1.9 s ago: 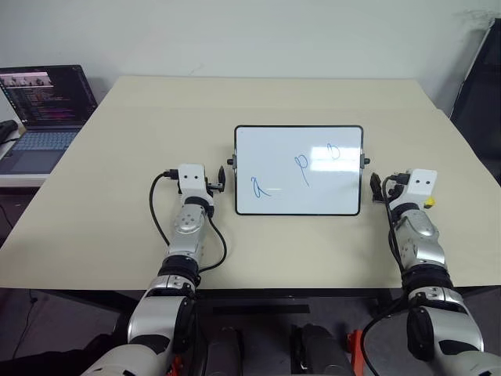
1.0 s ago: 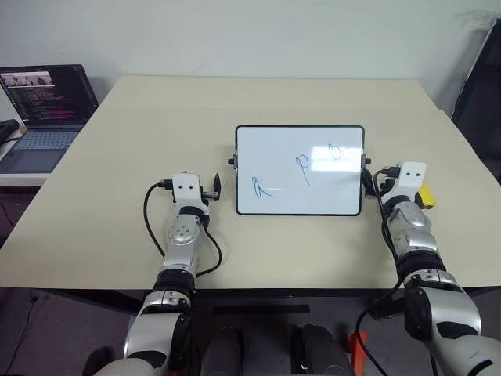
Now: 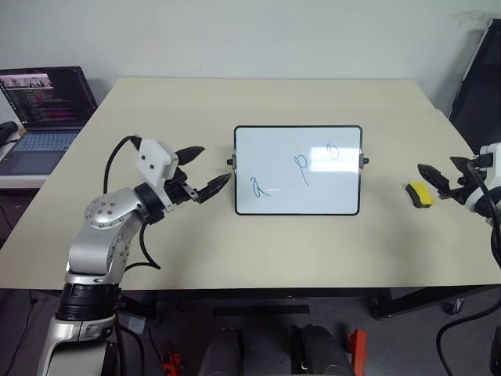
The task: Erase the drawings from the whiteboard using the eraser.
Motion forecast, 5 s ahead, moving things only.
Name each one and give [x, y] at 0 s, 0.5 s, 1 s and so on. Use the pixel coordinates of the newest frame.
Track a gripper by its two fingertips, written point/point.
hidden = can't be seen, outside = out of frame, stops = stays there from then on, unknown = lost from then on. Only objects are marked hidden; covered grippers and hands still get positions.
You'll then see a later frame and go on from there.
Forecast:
yellow and black eraser: [420, 194] [420, 194] [420, 194] [420, 194] [420, 193] [428, 175] [404, 145] [343, 141] [281, 154] [261, 164] [255, 175]
left gripper: [231, 174]/[205, 148] [288, 189]/[268, 159] [328, 204]/[308, 174] [349, 215]/[330, 184] [348, 218]/[330, 187] [329, 213]/[311, 182] [264, 201]/[245, 170] [230, 209]/[209, 181] [225, 212]/[204, 183] stops
right gripper: [418, 164]/[450, 157] [413, 175]/[449, 163] [409, 185]/[442, 177] [408, 192]/[436, 190] [413, 197]/[430, 194] [423, 182]/[438, 178] [399, 157]/[414, 149] [341, 152]/[354, 141] [280, 164]/[290, 150] [261, 173]/[268, 159] [256, 182]/[261, 169]

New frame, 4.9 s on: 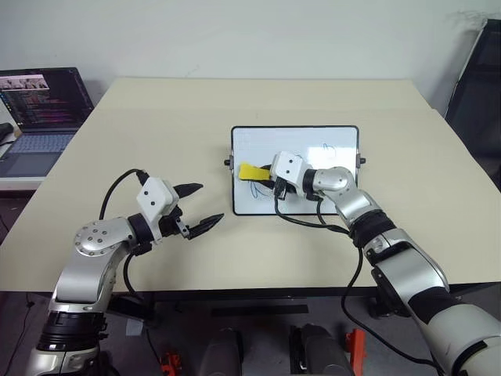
yellow and black eraser: [254, 172] [258, 184] [261, 195] [263, 183] [266, 191] [294, 198] [338, 196] [364, 193] [360, 189] [342, 170] [317, 153]
left gripper: [225, 214]/[204, 186] [225, 213]/[204, 184] [225, 211]/[204, 183] [226, 212]/[206, 183] [228, 211]/[208, 182] [230, 207]/[210, 177] [232, 200]/[212, 170] stops
right gripper: [255, 180]/[261, 167] [260, 191]/[263, 177] [264, 202]/[266, 188] [266, 191]/[269, 176] [269, 198]/[271, 183] [294, 205]/[299, 190] [334, 204]/[344, 189] [358, 201]/[370, 186] [355, 198]/[367, 183] [343, 180]/[353, 164] [316, 162]/[325, 148]

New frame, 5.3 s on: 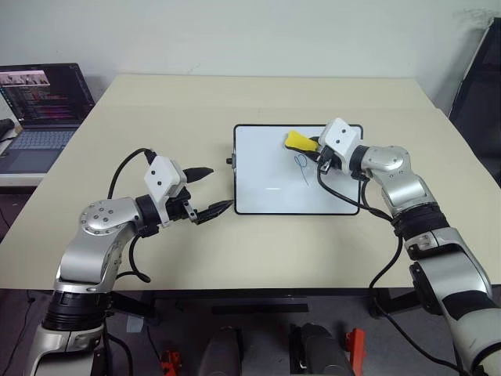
yellow and black eraser: [301, 143] [305, 173] [325, 186] [358, 179] [382, 172] [375, 165] [363, 140] [348, 136] [326, 153] [314, 178] [369, 154]
left gripper: [234, 201]/[214, 171] [235, 199]/[215, 168] [233, 194]/[212, 163] [229, 188]/[207, 156] [226, 183]/[204, 150] [227, 183]/[205, 150] [229, 184]/[207, 152] [231, 186]/[210, 155] [231, 186]/[210, 155] [231, 186]/[210, 155] [243, 188]/[223, 157]
right gripper: [300, 151]/[308, 138] [305, 181]/[312, 168] [324, 194]/[332, 180] [354, 187]/[364, 173] [377, 181]/[389, 165] [372, 173]/[383, 157] [360, 150]/[372, 135] [345, 146]/[356, 133] [324, 163]/[334, 152] [314, 188]/[323, 176] [370, 167]/[381, 153]

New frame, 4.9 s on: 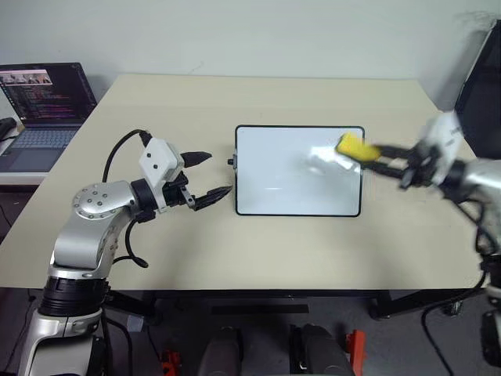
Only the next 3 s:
yellow and black eraser: [358, 149] [412, 176] [405, 184] stops
left gripper: [233, 186]/[212, 155] [283, 198]/[268, 164] [284, 201]/[268, 168] [280, 204]/[265, 171] [233, 146]/[200, 124] [204, 184]/[168, 179] [197, 187]/[160, 185]
right gripper: [360, 162]/[370, 146] [409, 186]/[424, 179] [398, 191]/[416, 186] [395, 190]/[414, 184] [396, 163]/[426, 154] [369, 198]/[402, 197] [369, 198]/[403, 200]

